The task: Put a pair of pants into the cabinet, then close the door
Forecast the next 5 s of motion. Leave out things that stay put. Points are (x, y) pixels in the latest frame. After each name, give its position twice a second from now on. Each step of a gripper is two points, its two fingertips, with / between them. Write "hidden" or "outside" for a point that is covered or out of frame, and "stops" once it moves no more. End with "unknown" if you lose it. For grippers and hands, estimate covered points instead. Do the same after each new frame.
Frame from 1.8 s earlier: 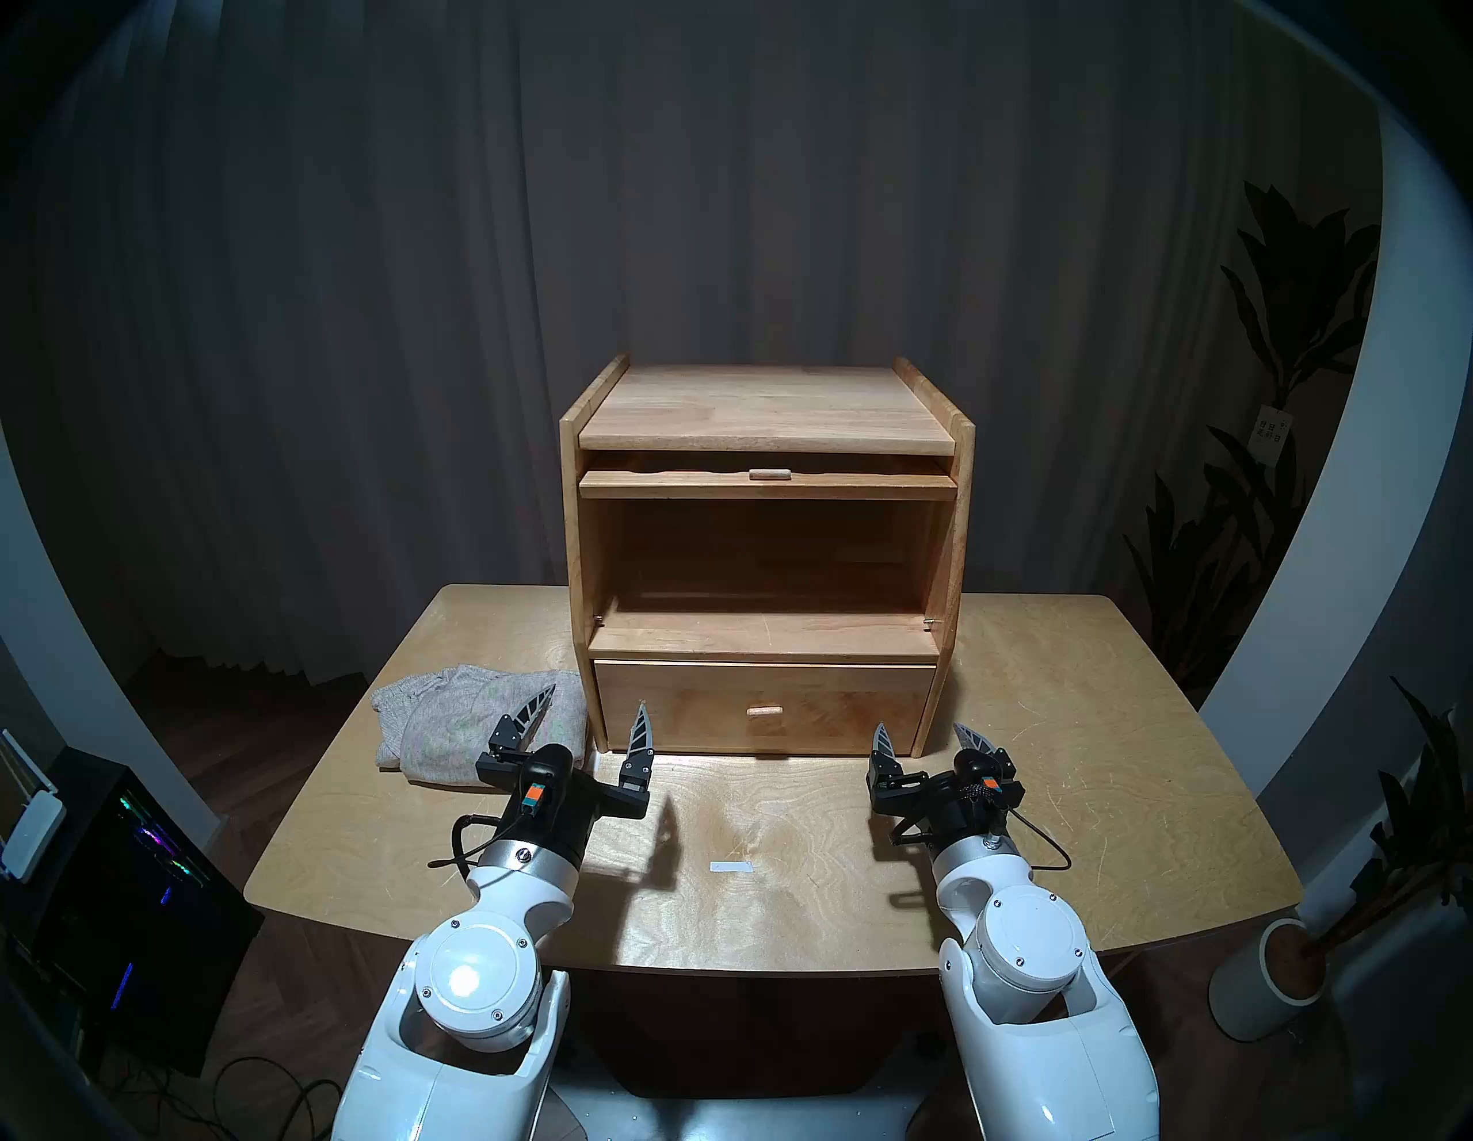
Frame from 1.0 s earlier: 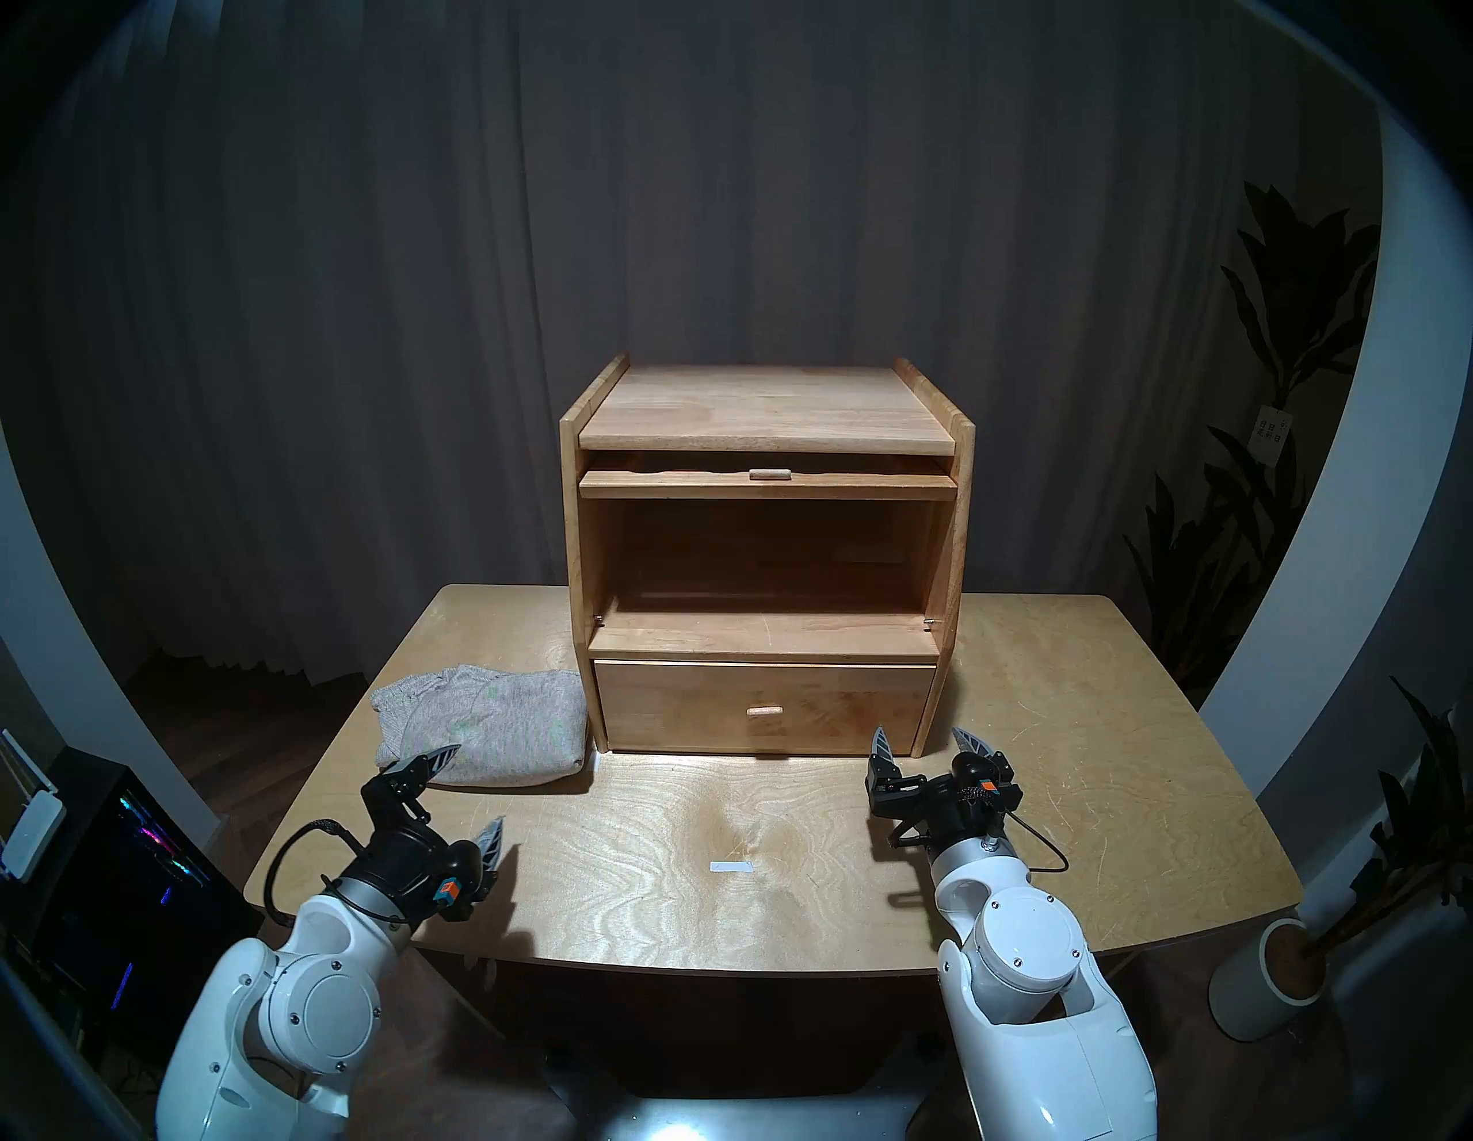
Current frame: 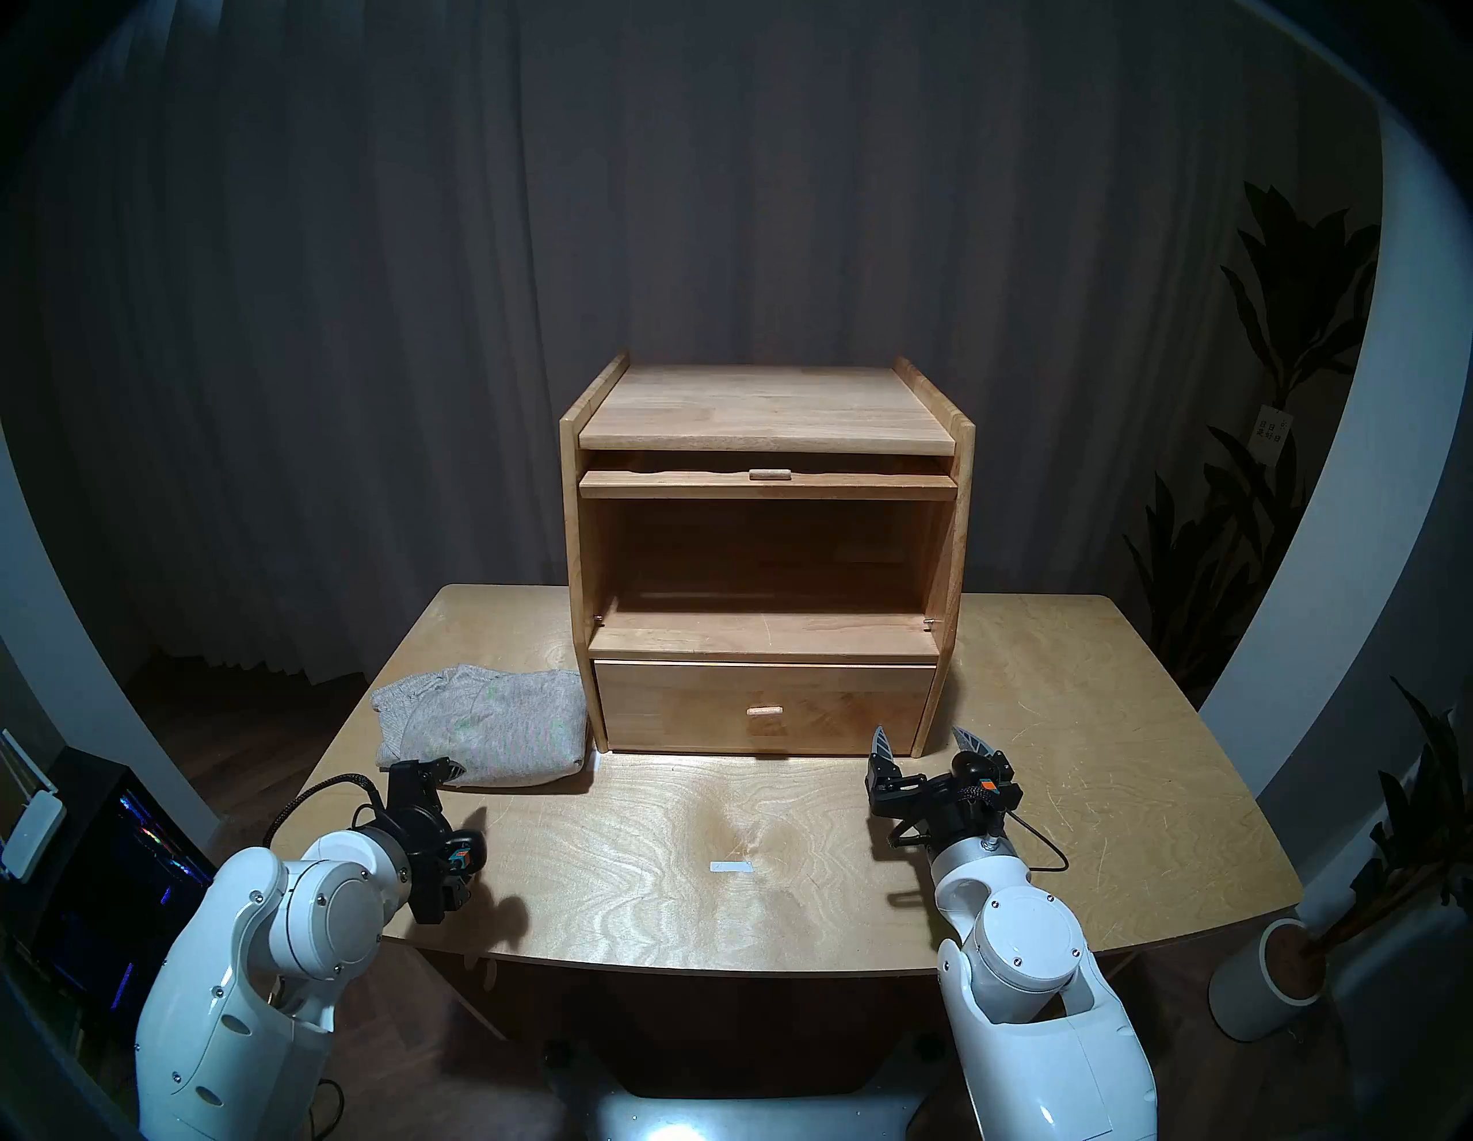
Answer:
folded gray pants: (481, 725) (481, 725) (483, 711) (496, 699) (518, 675) (525, 642) (550, 608) (606, 576) (681, 575) (706, 596) (704, 586)
robot's left gripper: (461, 770)/(471, 843) (473, 737)/(478, 802) (472, 703)/(474, 762) (501, 716)/(503, 720) (500, 662)/(503, 665) (535, 610)/(540, 612) (531, 578)/(536, 580) (558, 542)/(563, 544) (629, 542)/(635, 546) (652, 564)/(658, 567) (676, 558)/(681, 560)

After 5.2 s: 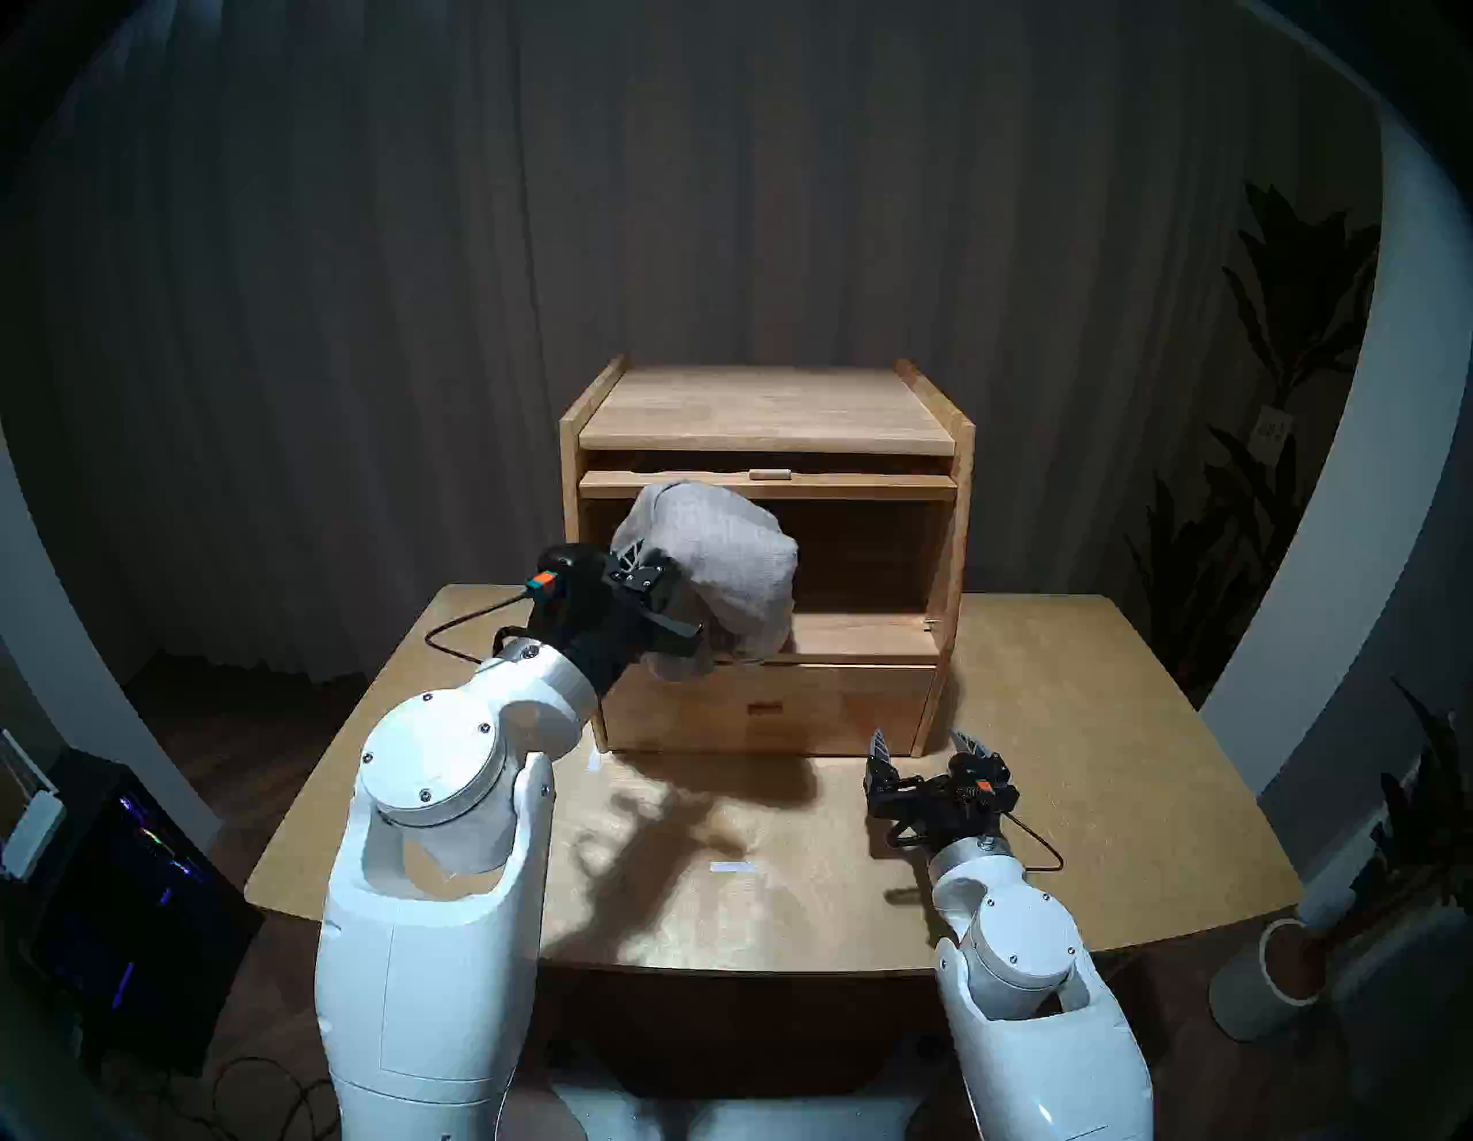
folded gray pants: (707, 573) (717, 563) (736, 568) (741, 559) (736, 550) (741, 545) stops
robot's left gripper: (673, 536)/(679, 537) (691, 525)/(696, 526) (716, 535)/(721, 536) (717, 521)/(722, 523) (724, 506)/(728, 507) (717, 508)/(775, 524) (748, 518)/(813, 536) (806, 499)/(882, 521) (782, 587)/(858, 613) (720, 587)/(801, 613) (544, 564)/(629, 583)

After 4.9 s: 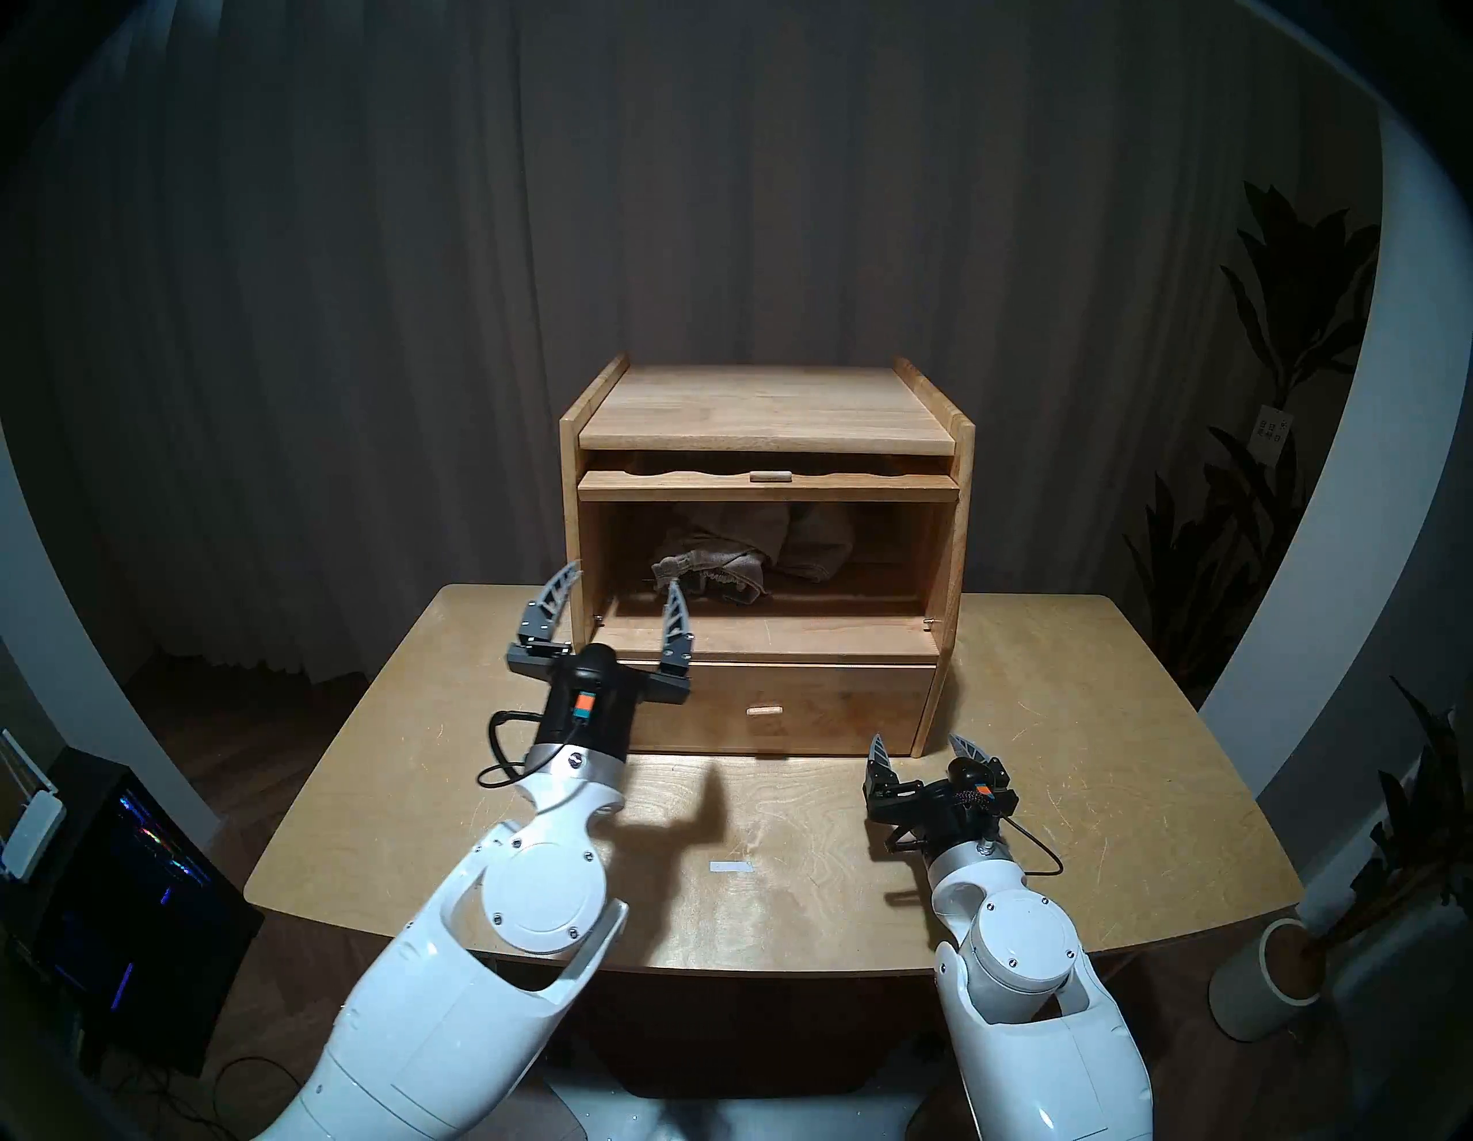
robot's left gripper: (580, 562)/(665, 582) (403, 593)/(491, 605) (332, 621)/(419, 628) (344, 626)/(430, 633) (348, 628)/(433, 636) (349, 621)/(433, 629) (353, 614)/(435, 624) (361, 612)/(439, 625) (368, 614)/(441, 629) (374, 614)/(441, 632) (376, 617)/(429, 638)
robot's right gripper: (941, 740)/(875, 739) (941, 738)/(875, 737) (1003, 673)/(929, 683) (1015, 565)/(933, 595) (939, 478)/(858, 537) (901, 465)/(847, 540) (888, 483)/(874, 556) (844, 556)/(851, 619) (808, 504)/(814, 570) (889, 453)/(890, 518) (848, 488)/(852, 548)

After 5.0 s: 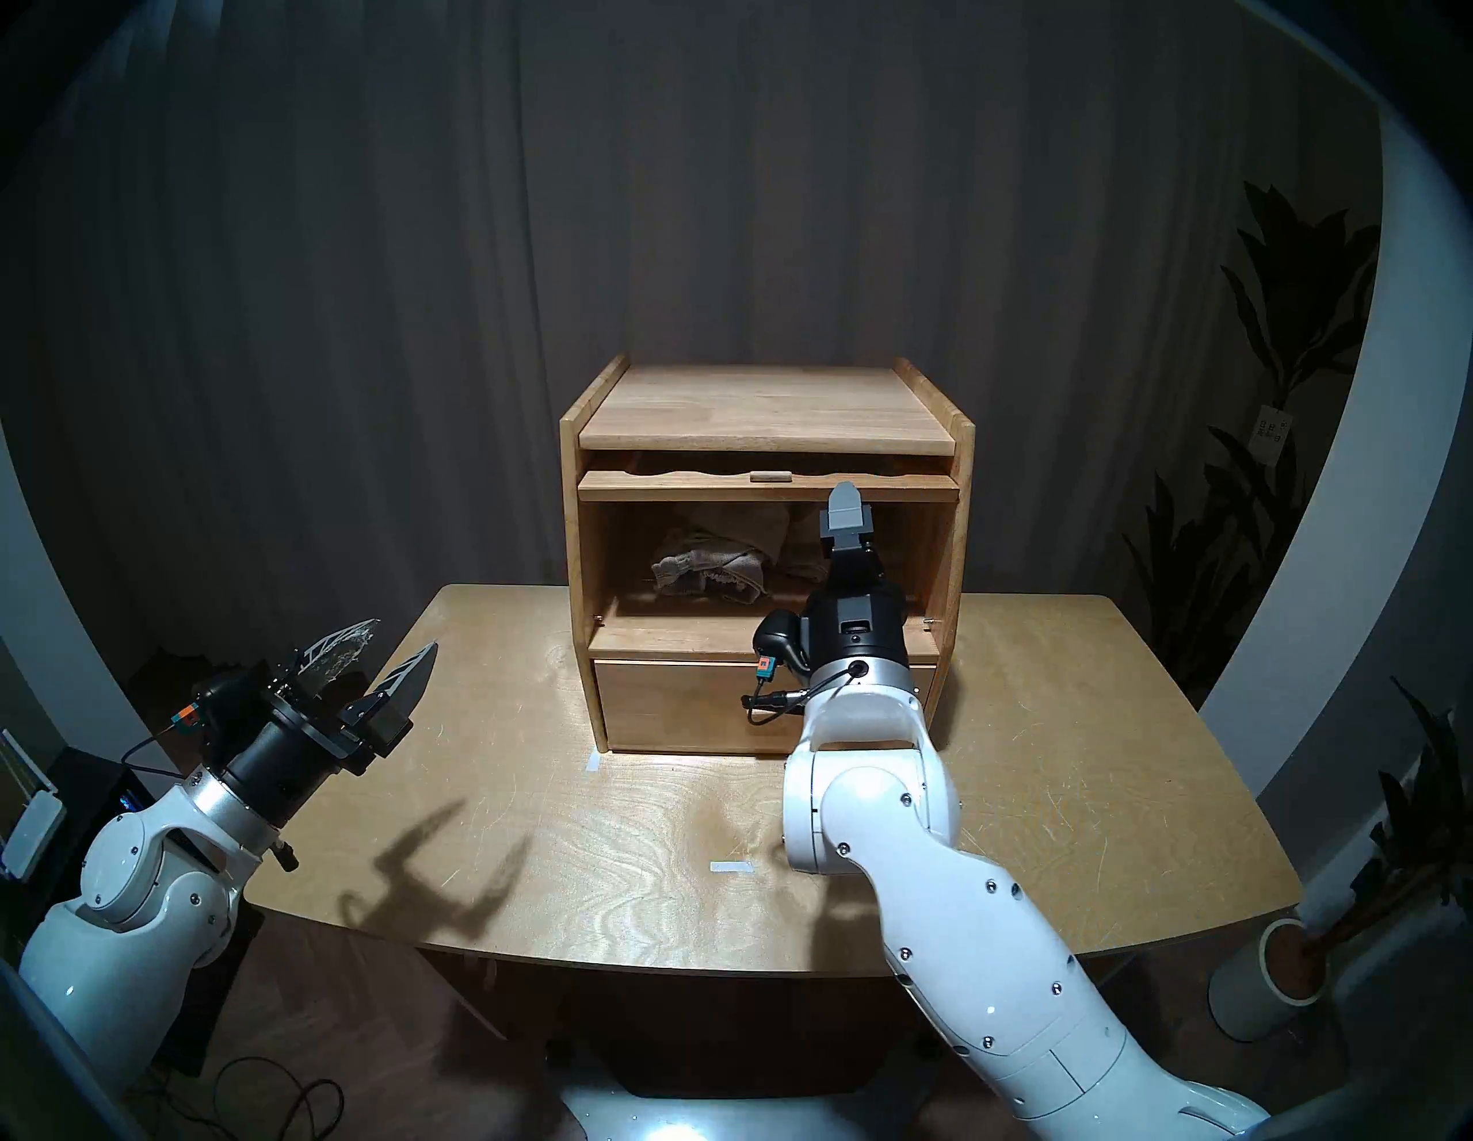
robot's left gripper: (376, 617)/(429, 638) (376, 634)/(414, 658) stops
robot's right gripper: (848, 488)/(852, 548) (828, 482)/(814, 544) (839, 451)/(831, 518) (837, 494)/(830, 560) (832, 470)/(820, 537) (818, 467)/(805, 530) (798, 432)/(792, 486) (793, 475)/(792, 491) (789, 493)/(790, 501) (798, 500)/(799, 509) (802, 491)/(817, 552)

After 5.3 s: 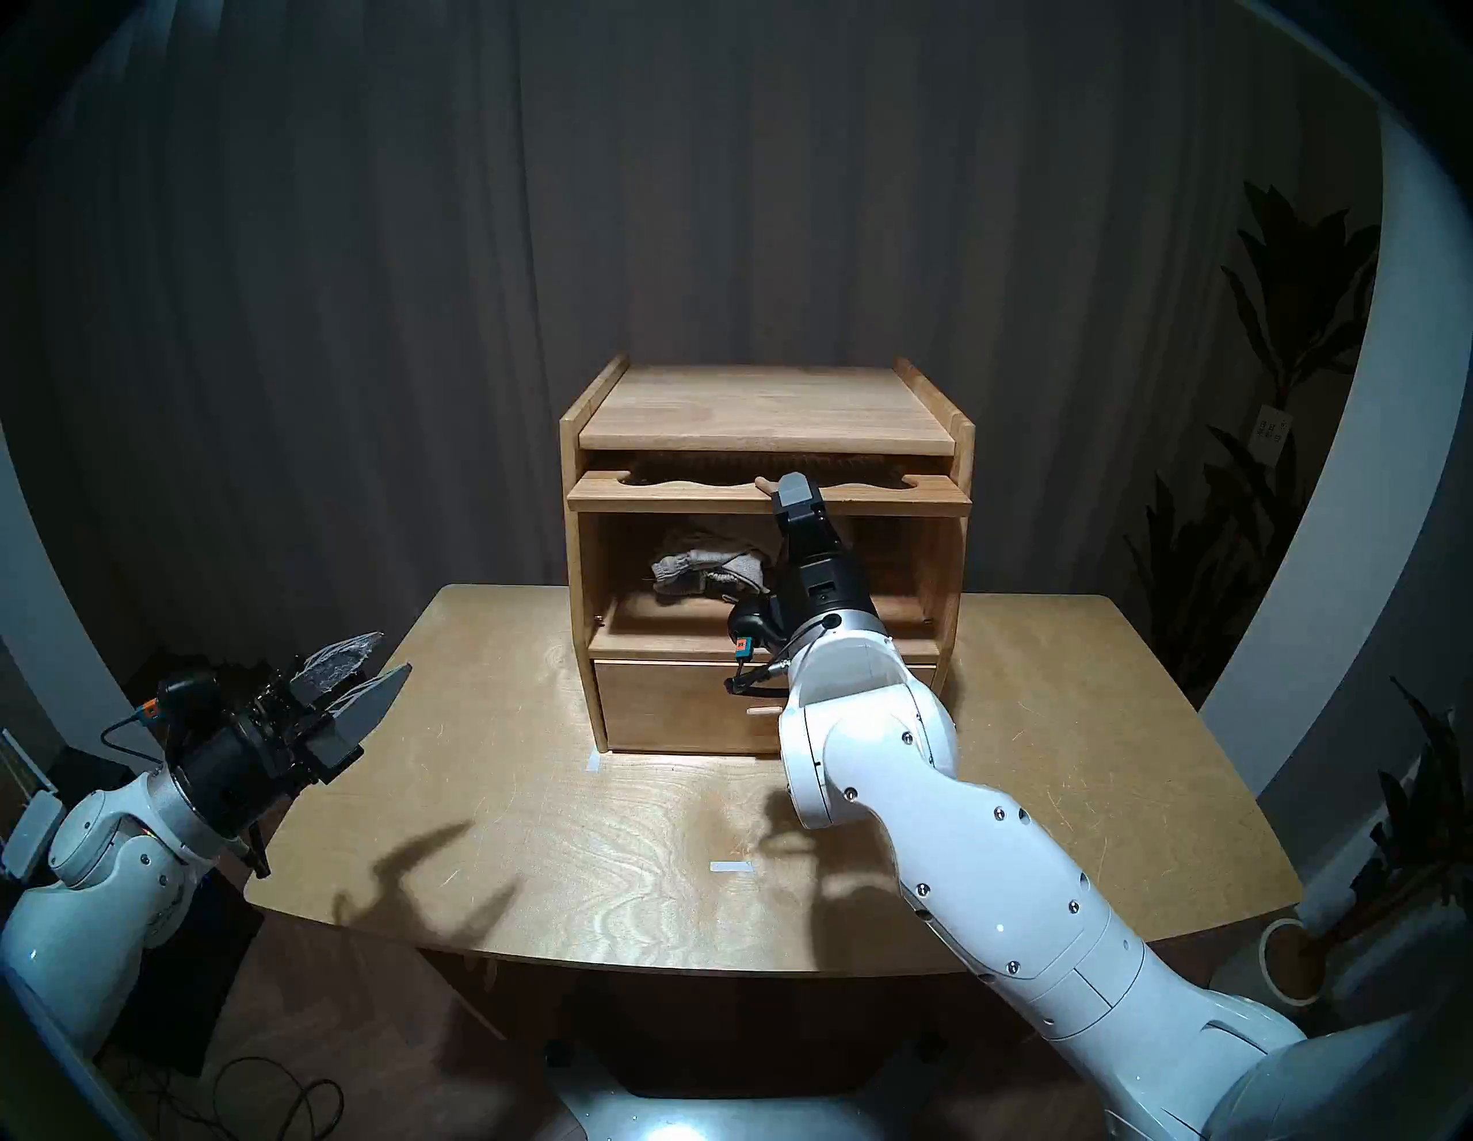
robot's right gripper: (792, 479)/(806, 541) (806, 471)/(798, 508) (801, 479)/(797, 496) (813, 509)/(811, 517) (862, 502)/(861, 510) (907, 513)/(907, 521) (927, 507)/(931, 567) (870, 489)/(853, 555) (859, 492)/(850, 504) (860, 502)/(855, 512) (895, 518)/(892, 527)

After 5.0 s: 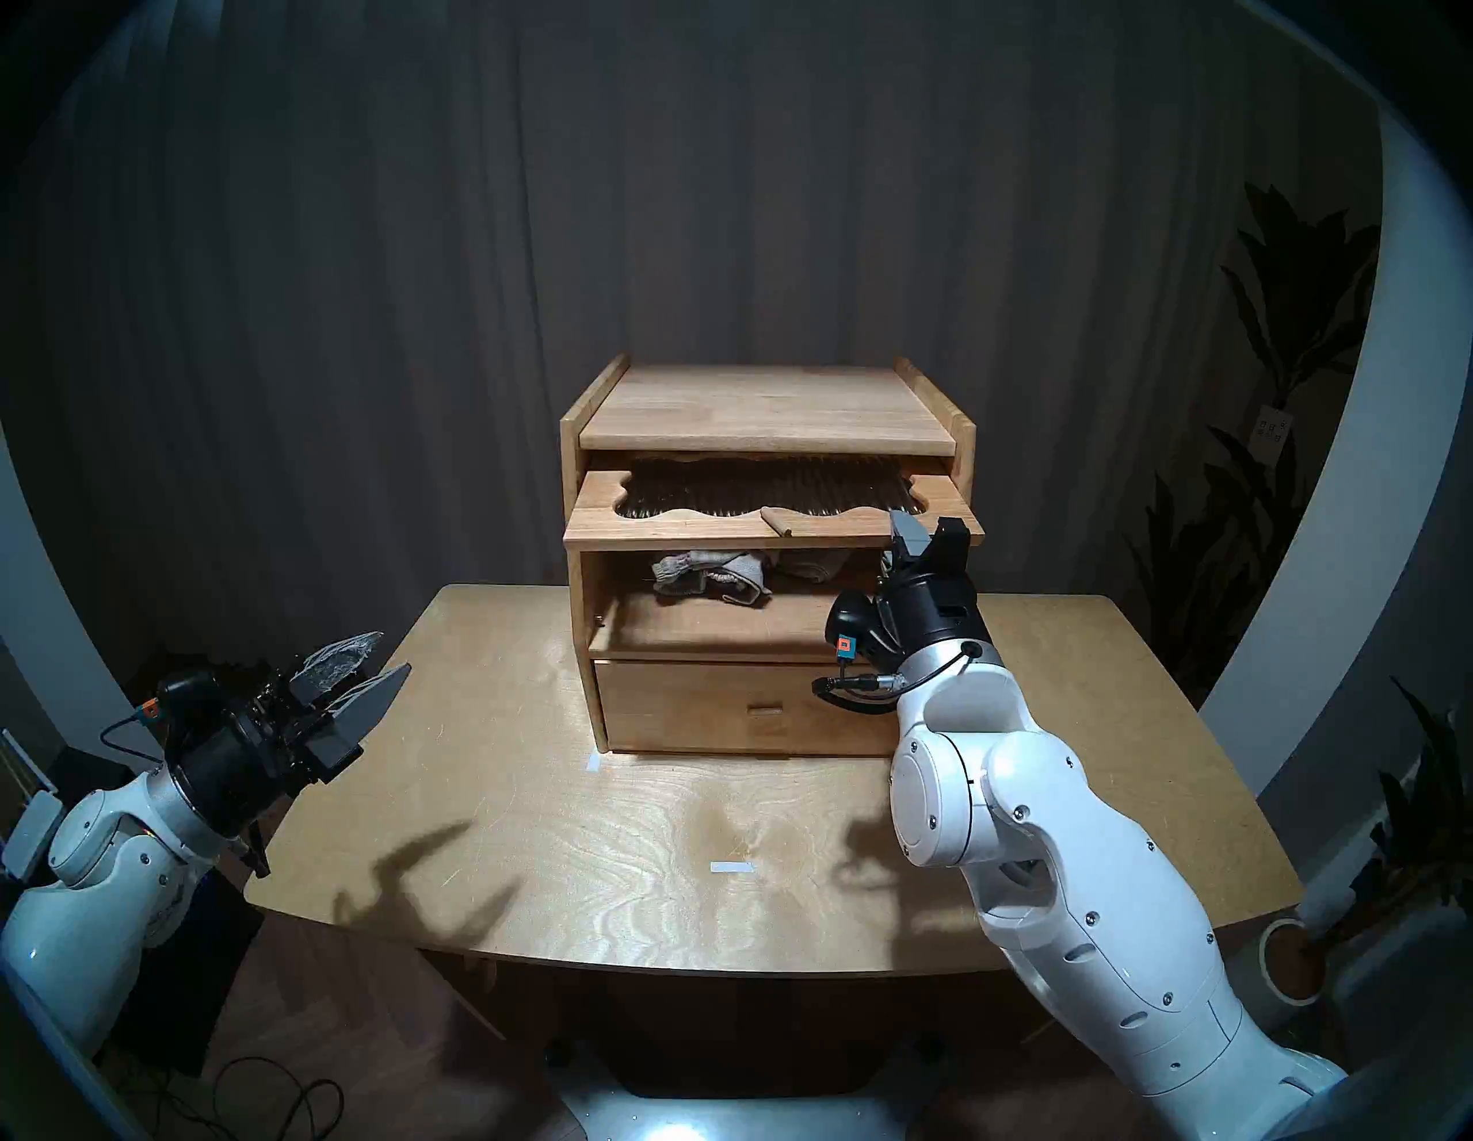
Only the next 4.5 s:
wooden cabinet door with wavy window: (771, 497) (764, 501) (770, 516) (772, 529) (768, 542) stops
robot's right gripper: (895, 518)/(892, 527) (860, 524)/(857, 531) (873, 543)/(871, 551) (855, 572)/(853, 579) (728, 685)/(728, 687) (631, 610)/(663, 665) (739, 409)/(783, 457) (992, 241)/(1014, 313) (1111, 392)/(1118, 456) (1081, 400)/(1075, 462)

